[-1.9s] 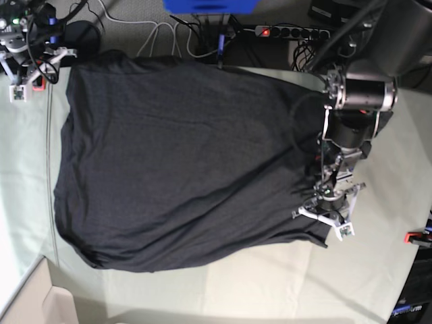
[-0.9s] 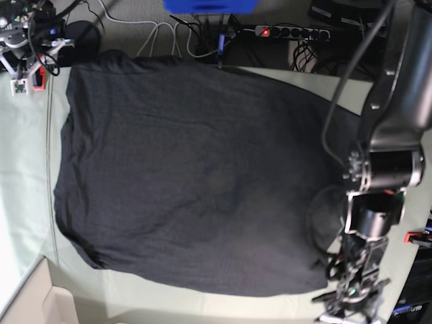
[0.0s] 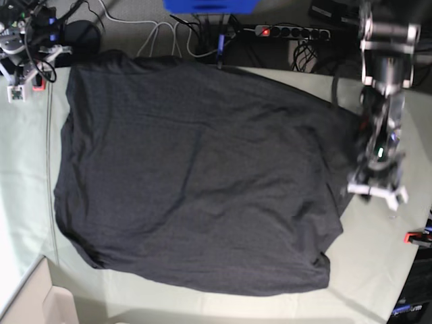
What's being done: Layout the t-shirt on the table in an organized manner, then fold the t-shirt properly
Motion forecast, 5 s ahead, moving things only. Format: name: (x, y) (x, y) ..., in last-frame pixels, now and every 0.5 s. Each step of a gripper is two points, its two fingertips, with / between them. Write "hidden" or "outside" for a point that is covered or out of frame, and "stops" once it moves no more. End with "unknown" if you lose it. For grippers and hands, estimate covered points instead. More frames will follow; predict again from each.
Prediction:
robot's left gripper: (379, 194)/(364, 202) (399, 139)/(386, 148) (385, 138)/(372, 147) (378, 127)/(377, 128) (398, 117)/(397, 117) (397, 119)/(396, 120) (397, 120)/(397, 120) (398, 124)/(397, 124) (398, 127)/(397, 127) stops
robot's right gripper: (44, 74)/(25, 74) (45, 73)/(26, 72) (46, 66)/(27, 66) (46, 63)/(27, 63) (71, 61)/(49, 62) (85, 65)/(64, 65) (71, 89)/(53, 89) (60, 121)/(42, 119) (56, 93)/(37, 94) (77, 74)/(58, 73) (81, 75)/(62, 74)

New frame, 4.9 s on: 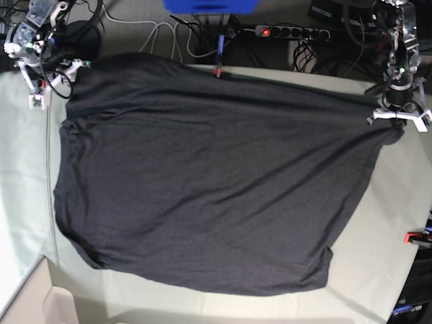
robot's left gripper: (398, 127)/(397, 128) (398, 127)/(397, 127) (399, 128)/(398, 128) (402, 140)/(401, 141) (402, 140)/(401, 141) (402, 140)/(401, 141) (402, 140)/(401, 141) (402, 141)/(401, 142) (402, 146)/(401, 147) (400, 141)/(399, 142) (401, 142)/(400, 143)
robot's right gripper: (77, 77)/(59, 76) (87, 74)/(77, 74) (62, 79)/(61, 79) (41, 84)/(40, 84) (77, 68)/(61, 68) (91, 71)/(69, 70) (81, 73)/(74, 73) (72, 107)/(71, 107) (88, 81)/(69, 82) (103, 74)/(85, 74) (98, 69)/(97, 69)

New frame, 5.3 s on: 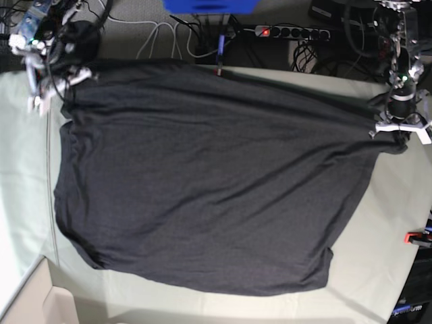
dark grey t-shirt: (209, 176) (207, 177) (204, 182) (206, 184) (204, 189) (201, 192) stops
robot's left gripper: (401, 142)/(400, 143) (403, 157)/(403, 157) (404, 163)/(403, 164) (397, 149)/(396, 150) (397, 155)/(396, 155) (371, 185)/(370, 185) (376, 190)/(373, 192) (380, 172)/(365, 182) (383, 163)/(369, 174) (369, 169)/(368, 170) (371, 170)/(370, 171)
robot's right gripper: (91, 84)/(90, 84) (83, 106)/(82, 106) (76, 125)/(75, 125) (64, 132)/(62, 132) (57, 145)/(56, 145) (62, 146)/(61, 146) (60, 149)/(59, 149) (61, 149)/(60, 149) (62, 147)/(61, 147) (62, 148)/(60, 148) (70, 126)/(48, 127)

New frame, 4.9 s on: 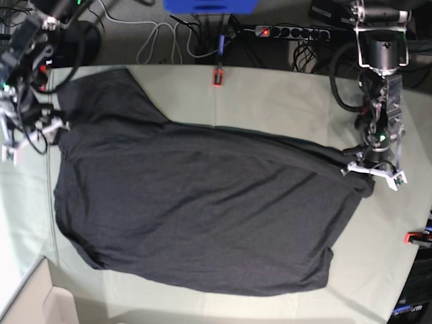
dark grey t-shirt: (200, 193) (200, 193) (200, 193) (202, 198) (203, 200) (203, 200) (203, 200) (202, 201) (201, 202) (200, 204) (203, 207)
robot's left gripper: (371, 170)/(370, 171) (371, 170)/(370, 171) (370, 170)/(370, 170) (371, 170)/(370, 171) (372, 170)/(371, 171) (371, 170)/(371, 170) (371, 170)/(371, 171) (376, 179)/(376, 180) (380, 189)/(379, 189) (383, 197)/(382, 198) (389, 215)/(388, 215)
robot's right gripper: (69, 138)/(48, 138) (83, 105)/(64, 104) (84, 94)/(81, 94) (65, 131)/(65, 131) (74, 208)/(73, 208) (97, 215)/(96, 215) (80, 157)/(58, 159) (99, 118)/(77, 119) (100, 122)/(80, 122) (77, 124)/(76, 124) (41, 163)/(39, 163)

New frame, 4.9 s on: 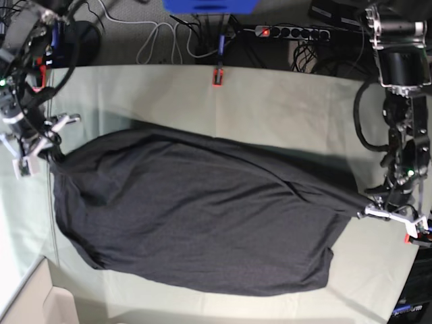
dark grey t-shirt: (202, 208) (209, 203) (208, 192) (208, 182) (212, 172) (215, 166) stops
robot's left gripper: (386, 215)/(385, 215) (403, 208)/(403, 209) (393, 156)/(392, 156) (390, 120)/(390, 120) (403, 115)/(402, 116) (397, 115)/(396, 116) (412, 129)/(396, 139) (421, 191)/(405, 205) (425, 180)/(407, 197) (423, 177)/(405, 194) (423, 176)/(405, 193)
robot's right gripper: (51, 159)/(50, 159) (21, 148)/(20, 148) (33, 113)/(32, 113) (37, 96)/(36, 96) (30, 85)/(29, 84) (31, 86)/(30, 86) (37, 102)/(22, 100) (65, 175)/(46, 176) (116, 209)/(100, 212) (99, 220)/(81, 219) (100, 215)/(82, 214)

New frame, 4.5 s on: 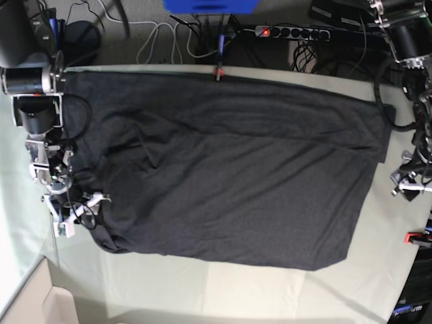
robot's left gripper: (423, 177)/(405, 194) (423, 176)/(405, 193) (423, 176)/(404, 192) (419, 175)/(401, 192) (417, 174)/(399, 191) (417, 174)/(399, 191) (417, 174)/(399, 191) (416, 171)/(398, 187) (416, 172)/(398, 188) (411, 188)/(395, 207) (395, 204)/(374, 215)
robot's right gripper: (99, 220)/(81, 219) (100, 215)/(82, 214) (87, 209)/(69, 207) (76, 210)/(58, 207) (60, 215)/(41, 210) (46, 213)/(28, 207) (44, 213)/(26, 206) (45, 201)/(27, 195) (36, 199)/(35, 198) (36, 202)/(34, 202) (39, 200)/(37, 200)

